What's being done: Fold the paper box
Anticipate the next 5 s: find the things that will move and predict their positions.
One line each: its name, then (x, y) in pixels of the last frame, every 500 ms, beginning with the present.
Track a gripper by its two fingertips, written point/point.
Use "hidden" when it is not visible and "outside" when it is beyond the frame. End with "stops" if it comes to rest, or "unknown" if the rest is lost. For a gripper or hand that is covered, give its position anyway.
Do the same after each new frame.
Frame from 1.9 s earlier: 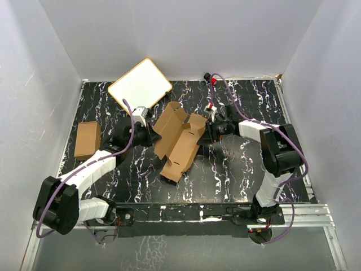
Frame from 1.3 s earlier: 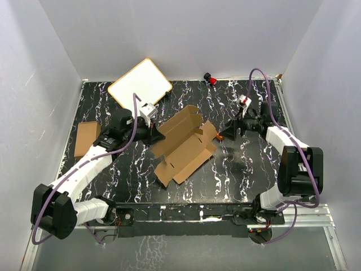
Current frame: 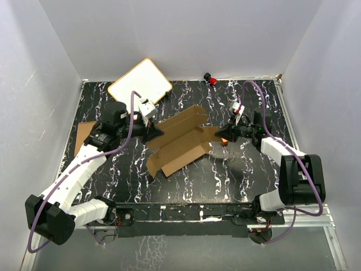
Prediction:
brown folding cardboard box: (180, 141) (179, 143) (179, 150) (180, 151) (182, 151) (182, 152) (184, 153) stops
robot's left gripper: (164, 132)/(165, 133) (167, 137)/(168, 137) (169, 145)/(169, 146) (172, 149)/(172, 149) (173, 150)/(173, 151) (173, 152)/(173, 152) (174, 153)/(175, 154) (174, 156)/(174, 156) stops
robot's right gripper: (215, 133)/(215, 133) (211, 133)/(211, 133) (211, 145)/(211, 143) (211, 150)/(211, 149) (211, 153)/(211, 151) (211, 154)/(211, 152) (211, 157)/(211, 154) (214, 156)/(214, 147) (223, 152)/(223, 141) (214, 137)/(216, 132) (212, 149)/(213, 142)

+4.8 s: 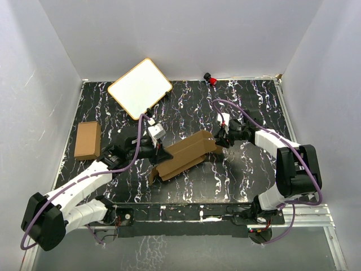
brown folding cardboard box: (184, 155) (184, 155) (183, 155) (183, 154) (182, 154) (182, 153) (182, 152) (182, 151) (183, 147) (188, 148) (189, 152)
robot's left gripper: (173, 156)/(174, 157) (173, 156)/(173, 156) (173, 156)/(174, 156) (174, 156)/(174, 157) (173, 156)/(174, 156) (174, 156)/(174, 156) (174, 154)/(174, 155) (173, 154)/(173, 154) (174, 148)/(174, 148) (170, 143)/(175, 143) (168, 143)/(176, 142)
robot's right gripper: (212, 143)/(214, 138) (212, 153)/(212, 146) (209, 155)/(209, 146) (205, 154)/(205, 145) (203, 154)/(204, 145) (201, 152)/(203, 144) (200, 151)/(201, 145) (200, 148)/(201, 146) (201, 140)/(201, 139) stops

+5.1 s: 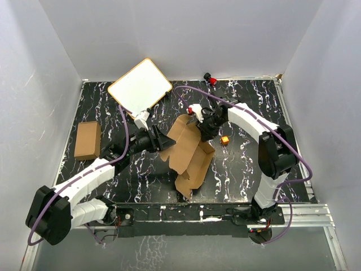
robot's left gripper: (168, 143)/(175, 142) (172, 145)/(172, 145) (170, 147)/(170, 147) (171, 147)/(171, 147) (172, 147)/(172, 147) (172, 146)/(173, 146) (172, 146)/(173, 146) (172, 146)/(173, 146) (172, 146)/(173, 146) (173, 142)/(173, 142) (175, 136)/(175, 137)
robot's right gripper: (203, 141)/(203, 140) (202, 143)/(203, 142) (204, 150)/(205, 147) (204, 153)/(206, 149) (204, 152)/(206, 148) (205, 149)/(206, 148) (204, 150)/(207, 145) (204, 147)/(207, 142) (206, 148)/(207, 146) (206, 150)/(210, 144) (209, 142)/(213, 135)

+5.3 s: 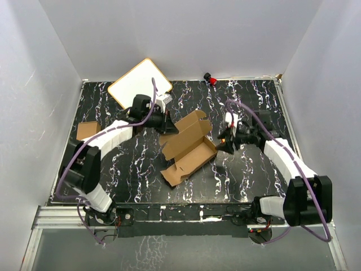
brown folding cardboard box: (187, 148) (190, 148) (190, 148) (190, 148) (190, 148) (190, 148) (194, 142) (195, 143) (196, 146) (197, 148) (199, 150)
robot's left gripper: (179, 132)/(179, 132) (180, 128)/(183, 129) (154, 112)/(169, 118) (144, 144)/(155, 142) (149, 159)/(158, 154) (151, 160)/(159, 155) (151, 157)/(159, 152) (151, 154)/(159, 150) (150, 153)/(159, 151) (156, 160)/(165, 158) (162, 162)/(168, 160)
robot's right gripper: (215, 148)/(217, 138) (216, 160)/(216, 153) (214, 141)/(221, 126) (210, 123)/(217, 118) (204, 126)/(208, 123) (199, 131)/(200, 130) (206, 129)/(206, 129) (212, 130)/(212, 130) (216, 134)/(216, 133) (216, 137)/(216, 136) (216, 138)/(216, 138)

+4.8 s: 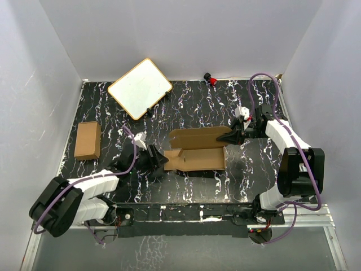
brown folding cardboard box: (199, 150) (199, 150) (199, 150) (200, 149) (200, 148) (201, 147) (202, 145) (202, 144) stops
robot's left gripper: (160, 161)/(168, 159) (165, 161)/(168, 160) (168, 160)/(169, 160) (170, 158)/(171, 157) (173, 154)/(173, 154) (173, 153)/(173, 153) (172, 153)/(173, 153) (173, 152)/(173, 152) (175, 149)/(176, 149) (177, 146)/(178, 147) (178, 149)/(179, 149)
robot's right gripper: (216, 138)/(216, 137) (216, 138)/(216, 138) (217, 138)/(217, 137) (217, 139)/(217, 138) (217, 140)/(217, 139) (217, 137)/(217, 136) (218, 135)/(218, 134) (220, 131)/(220, 131) (218, 129)/(219, 128) (217, 132)/(218, 131) (217, 134)/(217, 133)

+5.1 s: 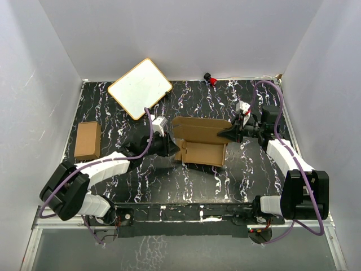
robot's left gripper: (177, 148)/(180, 149) (175, 147)/(184, 147) (161, 137)/(167, 136) (153, 148)/(155, 147) (163, 151)/(165, 150) (172, 151)/(175, 151) (175, 152)/(179, 153) (177, 152)/(181, 154) (180, 153)/(184, 155) (179, 153)/(185, 154) (179, 149)/(186, 150)

